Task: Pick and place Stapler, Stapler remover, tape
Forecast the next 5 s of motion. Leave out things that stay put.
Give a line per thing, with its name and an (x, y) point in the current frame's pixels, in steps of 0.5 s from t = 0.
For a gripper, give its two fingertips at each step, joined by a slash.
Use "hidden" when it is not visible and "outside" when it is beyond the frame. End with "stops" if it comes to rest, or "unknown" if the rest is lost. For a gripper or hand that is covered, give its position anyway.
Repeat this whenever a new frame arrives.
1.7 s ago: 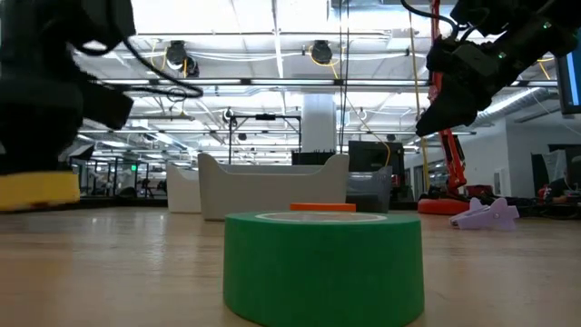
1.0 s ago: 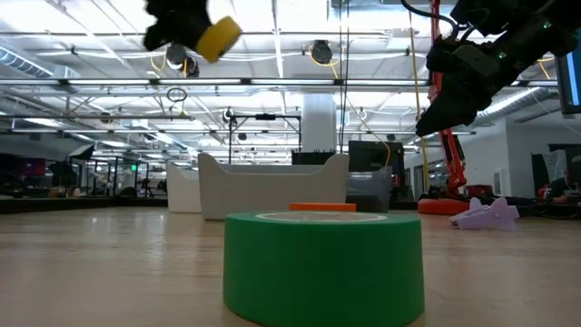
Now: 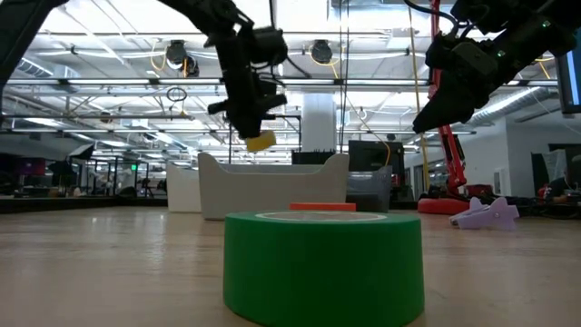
yellow tape roll: (261, 141) (252, 166) hidden hidden hidden hidden hidden hidden hidden hidden hidden
robot's left gripper: (256, 146)/(258, 146) (244, 171)/(247, 172) (240, 178)/(242, 178) (231, 191)/(233, 192) (232, 193)/(234, 195) (232, 194)/(235, 196) (229, 194)/(232, 196) (227, 192)/(234, 197) (234, 162)/(244, 165) (253, 90)/(262, 79) (278, 86)/(277, 80)

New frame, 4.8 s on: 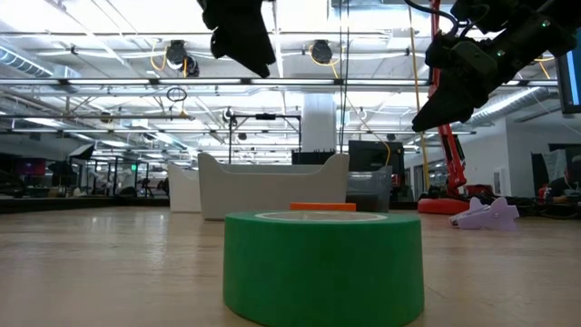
orange tape roll: (322, 220) (322, 220) (322, 220) (322, 220) (322, 220) (311, 218) (254, 154) (167, 49) (121, 8) (184, 41) (230, 74)
robot's left gripper: (268, 77)/(273, 64) (305, 111)/(298, 109) (337, 152)/(331, 154) (332, 187)/(328, 190) (327, 218)/(325, 224) (320, 229)/(319, 230) (293, 185)/(292, 183) (177, 61)/(175, 55) (131, 20)/(131, 17) (199, 47)/(200, 47) (241, 78)/(242, 78)

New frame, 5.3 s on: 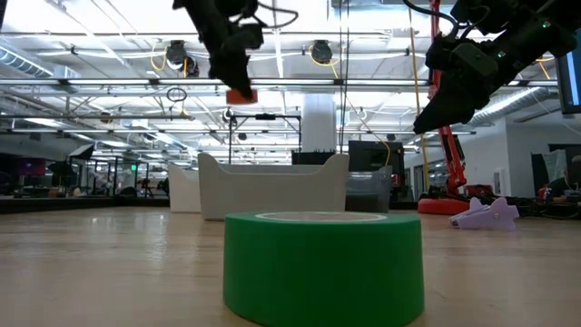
orange tape roll: (241, 96) (245, 134) (245, 149) (243, 158) hidden hidden hidden hidden hidden hidden hidden
robot's left gripper: (250, 99)/(251, 99) (254, 136)/(255, 135) (257, 150)/(258, 149) (251, 163)/(252, 162) (229, 177)/(231, 176) (224, 179)/(226, 178) (225, 179)/(226, 178) (226, 193)/(228, 192) (226, 193)/(231, 191) (230, 169)/(238, 162) (246, 101)/(251, 87)

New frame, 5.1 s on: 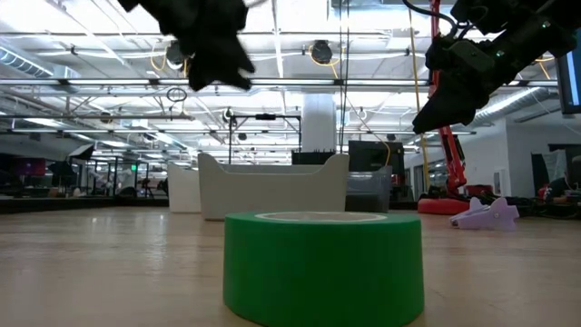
green tape roll: (323, 269) (323, 269) (323, 269) (323, 269) (323, 269) (323, 269) (323, 269) (300, 247) (265, 214) hidden hidden
robot's left gripper: (250, 91)/(253, 76) (258, 46)/(256, 23) (222, 55)/(220, 23) (291, 53)/(295, 23) (303, 143)/(312, 126) (283, 160)/(317, 115) (256, 222)/(307, 181) (234, 257)/(266, 247) (242, 247)/(248, 244) (237, 2)/outside outside
robot's right gripper: (413, 125)/(414, 131) (413, 125)/(414, 131) (405, 114)/(406, 121) (392, 85)/(392, 96) (395, 86)/(395, 98) (396, 87)/(396, 98) stops

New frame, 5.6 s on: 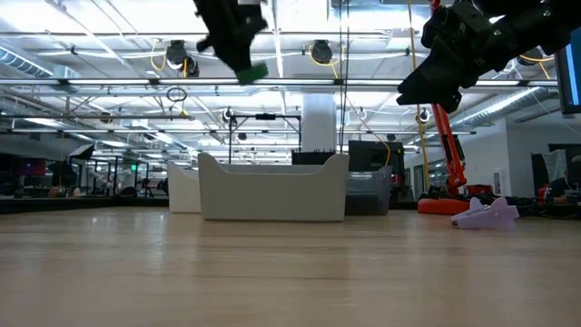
green tape roll: (252, 74) (253, 132) (254, 157) hidden hidden hidden hidden hidden hidden hidden hidden
robot's left gripper: (249, 77)/(251, 77) (251, 137)/(253, 137) (252, 163)/(254, 163) (252, 174)/(254, 174) (254, 178)/(256, 179) (251, 177)/(258, 178) (245, 146)/(255, 142) (171, 82)/(174, 72) (38, 112)/(32, 101) outside outside

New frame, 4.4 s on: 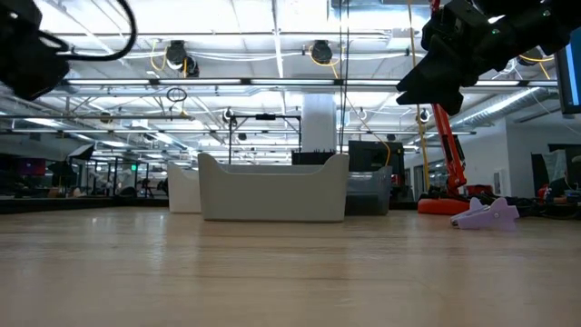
gray staple remover: hidden hidden hidden hidden hidden hidden hidden hidden (170, 100) (251, 113) (273, 153)
robot's left gripper: outside outside outside outside outside outside outside outside (172, 87)/(172, 86) (248, 111)/(248, 111) (265, 153)/(265, 153)

